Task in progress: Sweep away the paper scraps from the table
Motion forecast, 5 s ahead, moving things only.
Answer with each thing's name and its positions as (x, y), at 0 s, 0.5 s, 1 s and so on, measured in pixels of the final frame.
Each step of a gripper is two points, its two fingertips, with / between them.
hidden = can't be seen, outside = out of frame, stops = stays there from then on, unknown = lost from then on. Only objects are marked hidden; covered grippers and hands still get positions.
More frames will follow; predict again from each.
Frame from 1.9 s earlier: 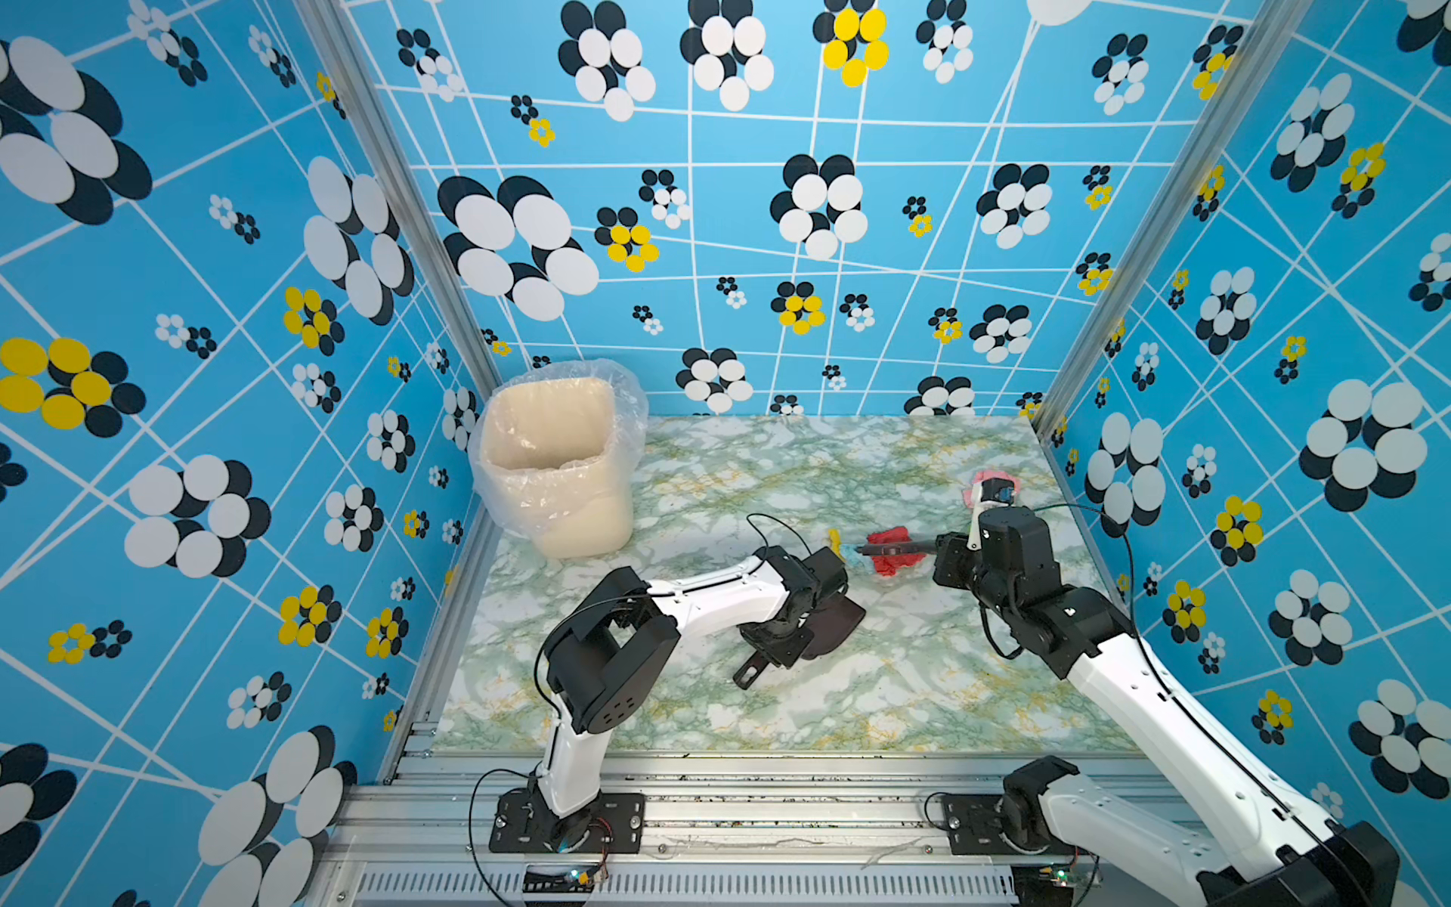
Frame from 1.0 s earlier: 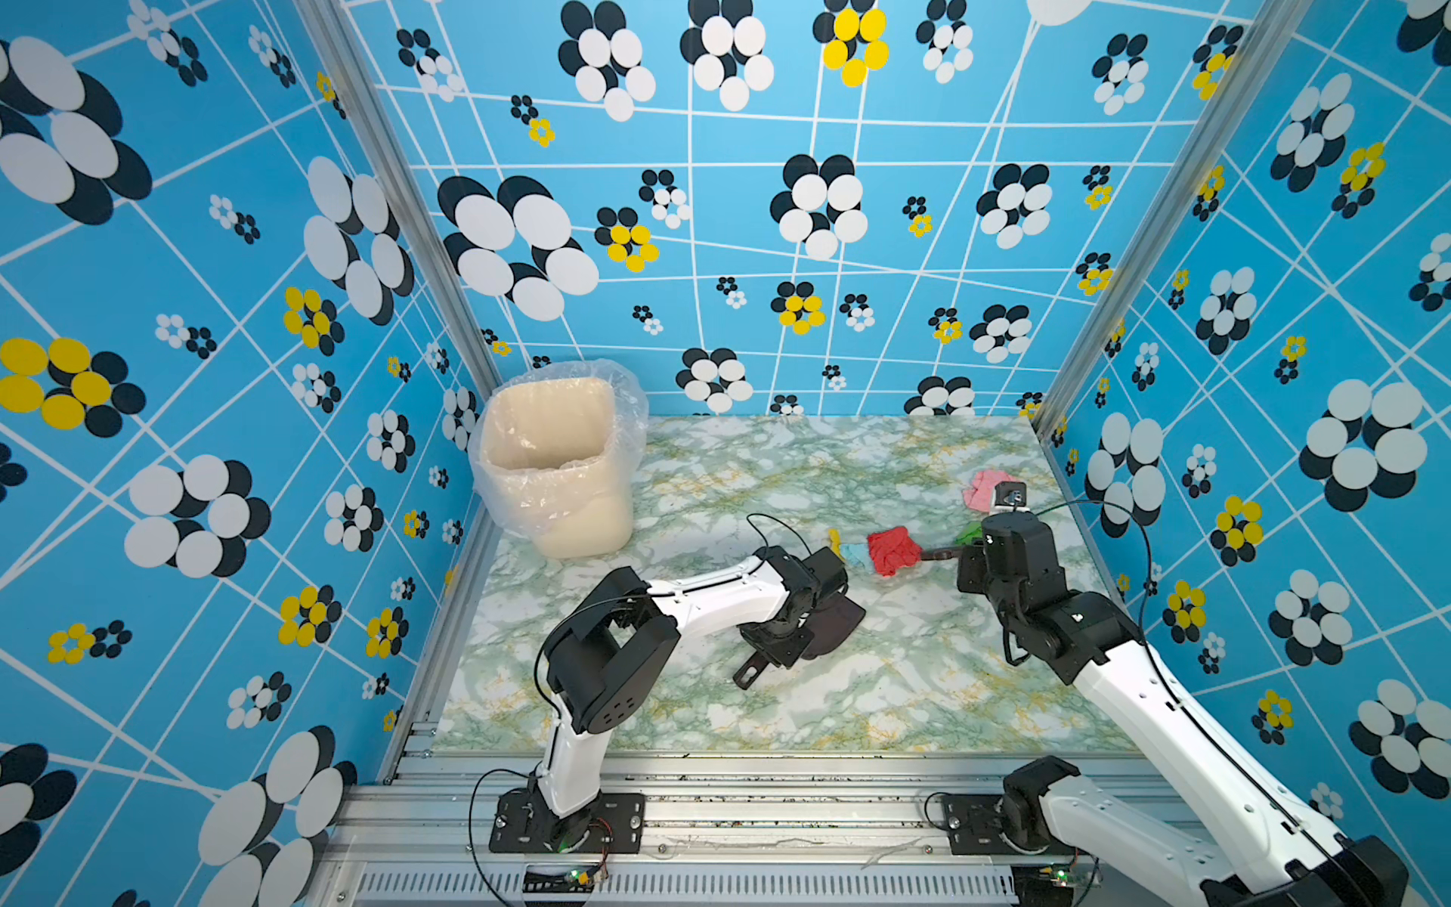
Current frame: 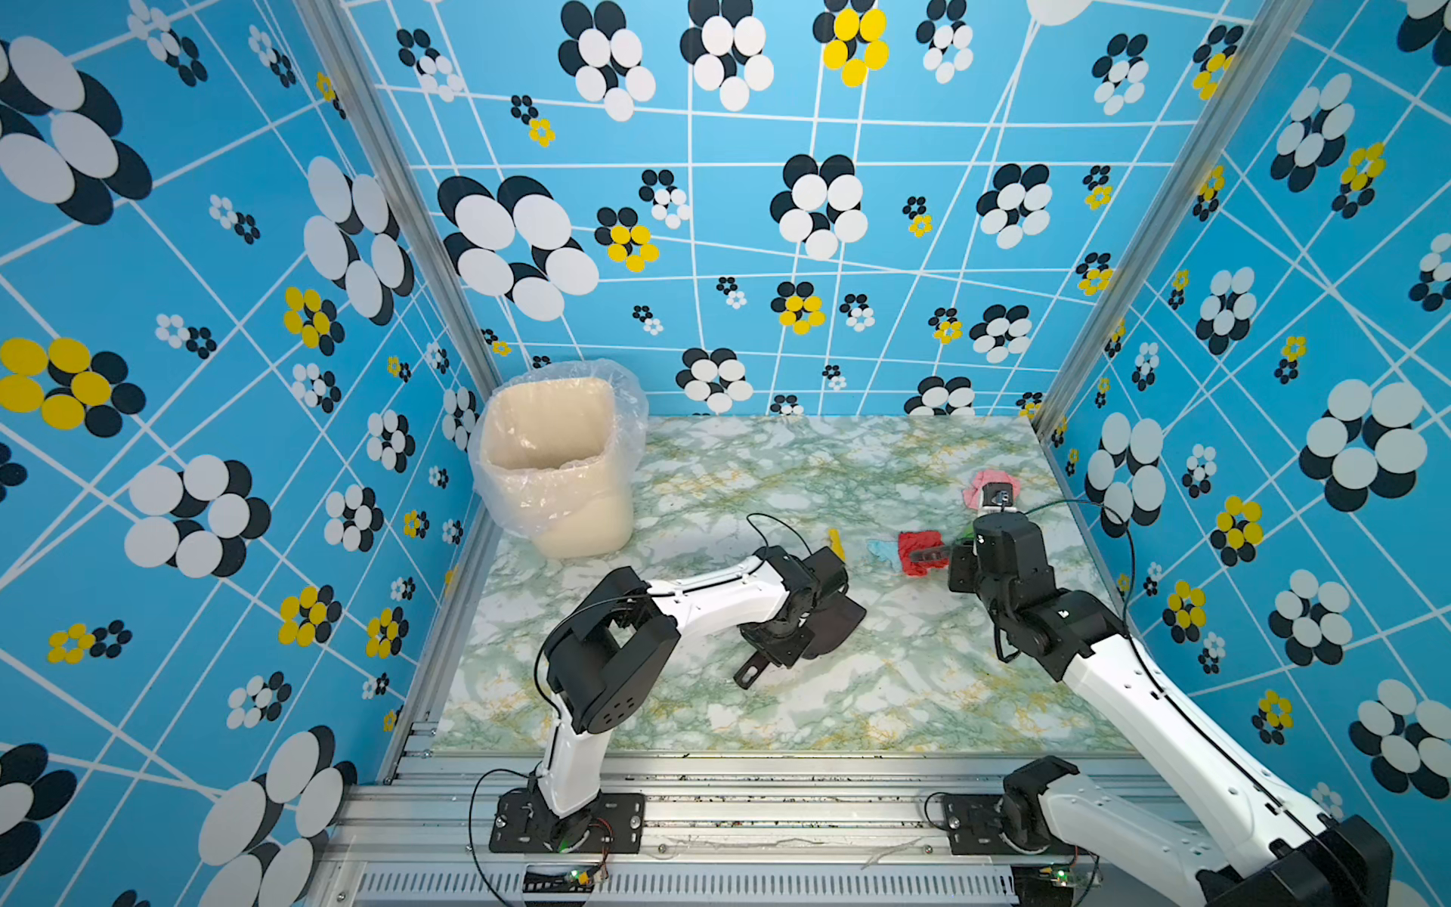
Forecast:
dark dustpan: (814, 626) (814, 626) (814, 626) (814, 626) (814, 626) (816, 626) (817, 626) (821, 626) (823, 626) (816, 603) (806, 547)
dark hand brush: (959, 551) (954, 553) (898, 558) (905, 520) (883, 531) (872, 555) (888, 545) (898, 571) (916, 560) (970, 544) (976, 548)
red paper scrap: (921, 551) (921, 551) (848, 565) (848, 565) (848, 565) (844, 600) (843, 605) (841, 605) (832, 610) (825, 590) (815, 532)
yellow paper scrap: (834, 542) (834, 542) (832, 549) (811, 554) (807, 556) hidden hidden hidden hidden hidden hidden
light blue paper scrap: (884, 549) (884, 549) hidden hidden hidden (819, 621) (819, 622) (821, 624) (816, 628) (816, 610) (806, 554)
left gripper: (764, 646)/(780, 658) (764, 646)/(780, 658) (764, 646)/(780, 658) (764, 646)/(780, 658) (764, 646)/(780, 658) (766, 646)/(782, 658) (767, 646)/(783, 658) (771, 644)/(787, 658) (773, 644)/(789, 658) (764, 624)/(780, 637) (752, 570)/(768, 583)
right gripper: (954, 558)/(957, 546) (948, 558)/(950, 546) (916, 560)/(914, 549) (923, 526)/(925, 515) (900, 534)/(900, 522) (884, 557)/(882, 545) (915, 549)/(915, 537) (923, 571)/(921, 560) (939, 565)/(939, 553) (995, 551)/(998, 540) (1001, 555)/(1004, 544)

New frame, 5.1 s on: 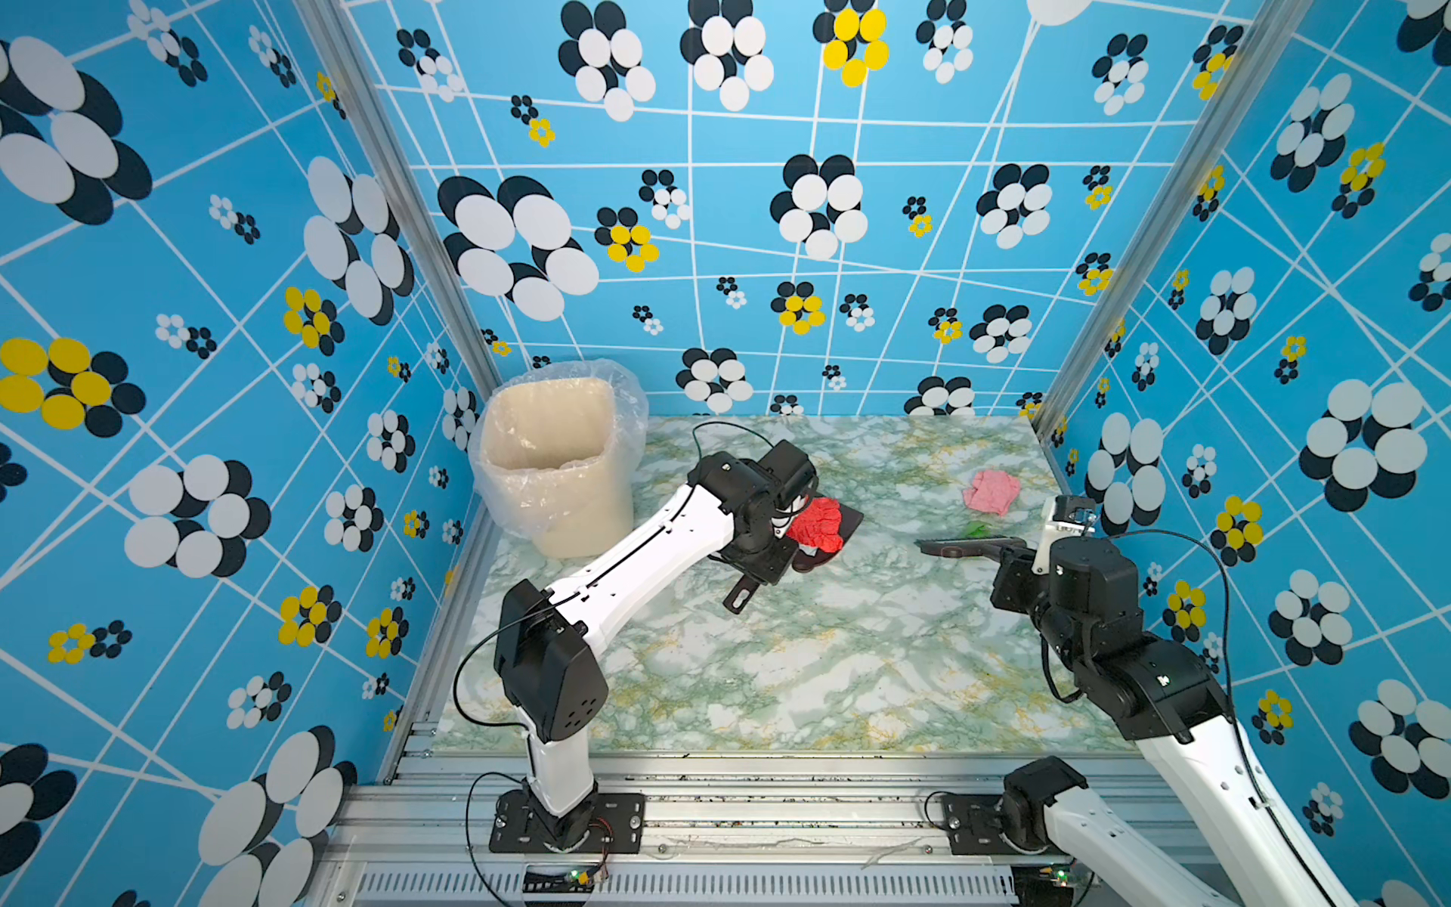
dark dustpan: (805, 540) (787, 490) (753, 467) (694, 440) (647, 423) (619, 407) (613, 396) (613, 389) (610, 387) (600, 385) (590, 385)
dark hand brush: (977, 549) (977, 551) (970, 553) (960, 560) (955, 562) (949, 559) stops
red paper scrap: (814, 524) (791, 474) (762, 451) (699, 423) (649, 405) (611, 391) (595, 383) (592, 381) (586, 382) (570, 380) (560, 385)
light blue paper scrap: (805, 546) (787, 501) (757, 478) (700, 448) (654, 431) (620, 413) (608, 403) (605, 398) (600, 396) (586, 395) (578, 396)
left gripper: (750, 562)/(766, 576) (730, 522)/(748, 533) (701, 501)/(719, 510) (649, 478)/(667, 485) (611, 464)/(629, 469) (588, 452)/(606, 456) (585, 441)/(600, 446) stops
right gripper: (1002, 556)/(1004, 544) (1000, 558)/(1002, 546) (995, 560)/(998, 549) (986, 567)/(989, 556) (983, 569)/(985, 557) (976, 566)/(979, 555) stops

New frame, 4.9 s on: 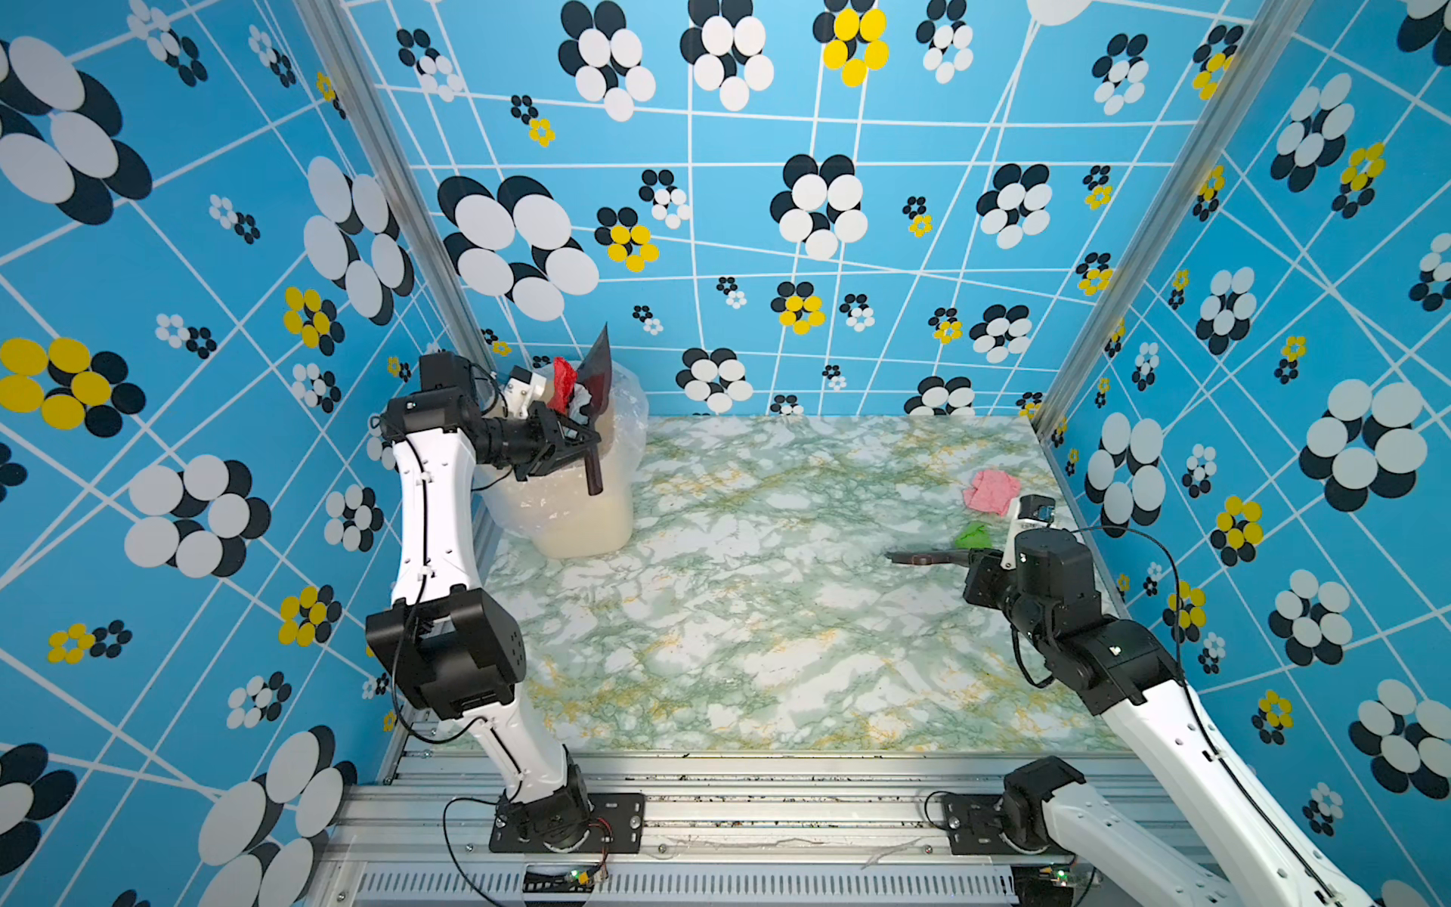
dark dustpan: (592, 385) (587, 384) (583, 379) (573, 374) (569, 372) (566, 370) (621, 393) (698, 424) (775, 456) (824, 539) (852, 602)
dark hand brush: (943, 558) (943, 558) (943, 558) (943, 558) (943, 558) (943, 558) (962, 548) (988, 535) (1014, 522) stops
left gripper: (585, 433)/(599, 438) (581, 426)/(595, 431) (581, 419)/(594, 424) (576, 412)/(587, 416) (574, 408)/(585, 413) (572, 405)/(583, 409) (616, 428)/(629, 434) (677, 461)/(692, 469) (737, 494)/(755, 503) (776, 564)/(791, 576) (798, 615)/(812, 629)
right gripper: (970, 565)/(973, 553) (970, 565)/(973, 553) (970, 565)/(973, 553) (970, 565)/(973, 553) (970, 565)/(973, 553) (970, 565)/(973, 553) (982, 555)/(985, 544) (997, 542)/(1001, 531) (1012, 529)/(1017, 518) stops

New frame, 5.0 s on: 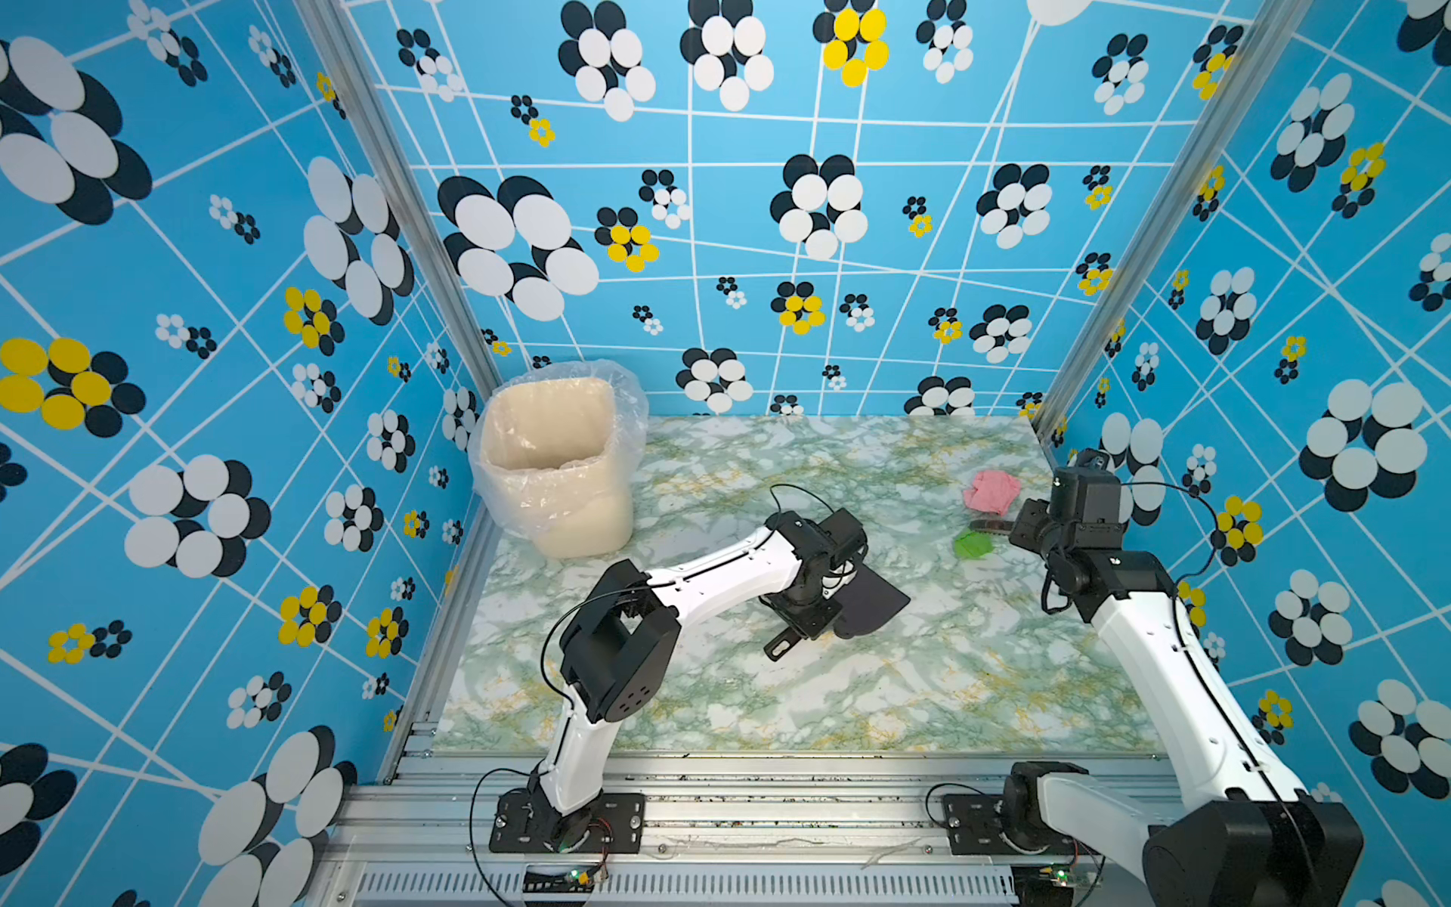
dark hand brush: (1013, 526) (974, 547) (947, 552) (948, 541) (936, 534) (928, 559) (943, 581) (958, 586) (943, 595) (932, 593) (925, 574)
green paper scrap: (973, 540) (940, 548) (894, 561) (889, 571) (889, 574) (888, 590) (886, 605) (882, 602) (871, 600) stops
right gripper: (1013, 533)/(1018, 522) (989, 550)/(991, 539) (980, 554)/(981, 542) (983, 546)/(985, 534) (969, 538)/(969, 527) (958, 561)/(958, 550) (972, 585)/(973, 573) (986, 590)/(987, 579) (973, 597)/(972, 585) (962, 594)/(961, 582) (953, 576)/(953, 565)

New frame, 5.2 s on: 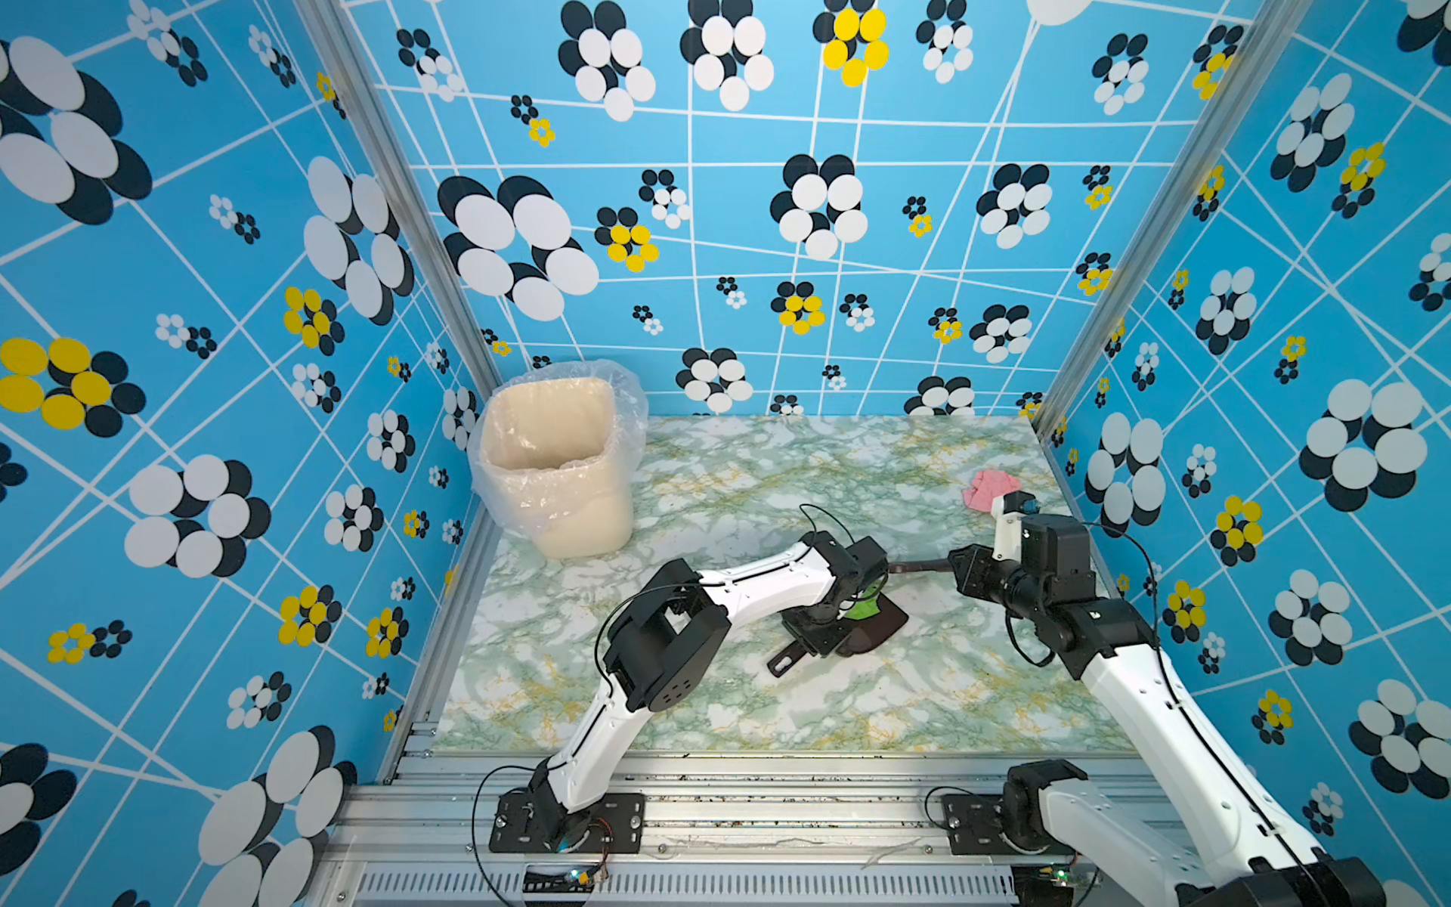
dark dustpan: (855, 624) (855, 621) (837, 599) (807, 545) (769, 471) (711, 421) (616, 411) (522, 406) (490, 393) (479, 382) (499, 372)
dark hand brush: (923, 567) (925, 592) (966, 572) (976, 567) (965, 571) (957, 573) (951, 571) (944, 569) (935, 568) stops
green paper scrap: (862, 605) (857, 621) (842, 597) (815, 542) (779, 467) (723, 414) (628, 401) (542, 397) hidden hidden hidden
left gripper: (803, 630)/(816, 644) (803, 628)/(816, 642) (783, 610)/(797, 624) (754, 566)/(769, 578) (718, 504)/(735, 515) (666, 462)/(684, 469) (580, 454)/(599, 458) (495, 452)/(513, 455) (476, 435)/(491, 440) (469, 421)/(482, 430) (478, 415)/(492, 426)
right gripper: (950, 569)/(950, 558) (954, 594)/(952, 583) (997, 583)/(999, 571) (1007, 580)/(1011, 569) (997, 583)/(1000, 572) (989, 584)/(991, 573) (983, 582)/(986, 571) (976, 580)/(978, 569) (968, 579)/(970, 568) stops

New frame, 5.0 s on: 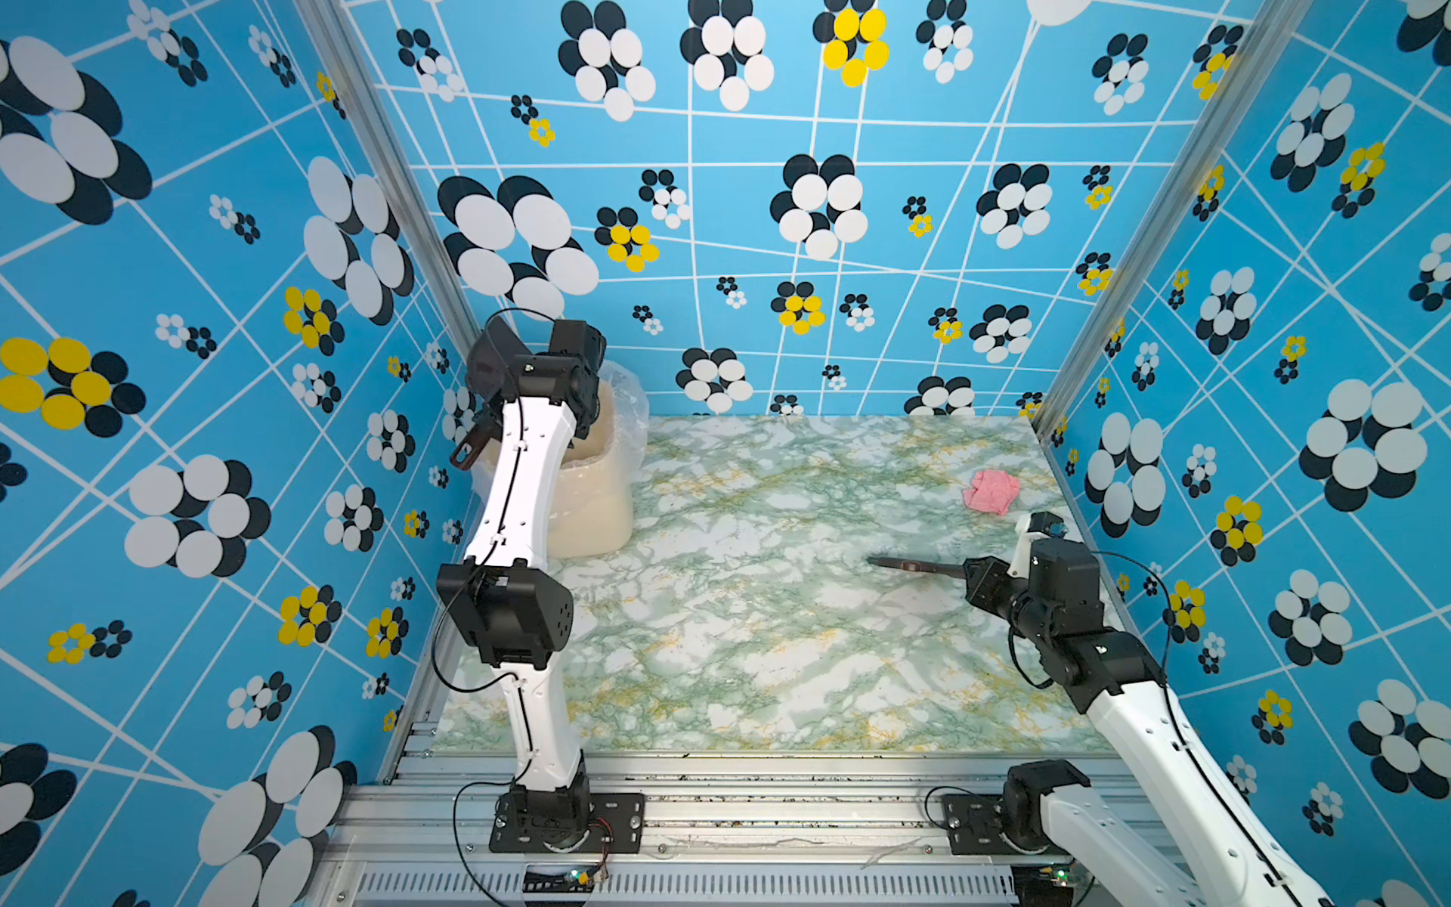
dark dustpan: (499, 372) (503, 374) (512, 366) (546, 344) (628, 360) (724, 378) (794, 439) (814, 491) (814, 532) (819, 580) (830, 608)
dark hand brush: (930, 567) (930, 567) (933, 564) (955, 544) (999, 501) (1030, 482) (1014, 490) (1002, 503) (983, 517) stops
pink paper scrap: (991, 490) (991, 490) (991, 490) (991, 490) (991, 490) (991, 490) (991, 490) (985, 494) (957, 514) (939, 528) (939, 528)
left gripper: (478, 415)/(492, 426) (483, 410)/(494, 422) (488, 405)/(501, 416) (516, 404)/(532, 414) (591, 424)/(609, 433) (673, 441)/(691, 453) (733, 491)/(749, 505) (753, 530)/(769, 544) (756, 564)/(772, 577) (764, 602)/(779, 615) (773, 624)/(787, 637)
right gripper: (964, 578)/(966, 567) (964, 578)/(966, 567) (966, 575)/(969, 564) (984, 556)/(989, 544) (1018, 514)/(1022, 503) (1040, 496)/(1047, 484) (1028, 503)/(1034, 492) (1017, 514)/(1024, 503) stops

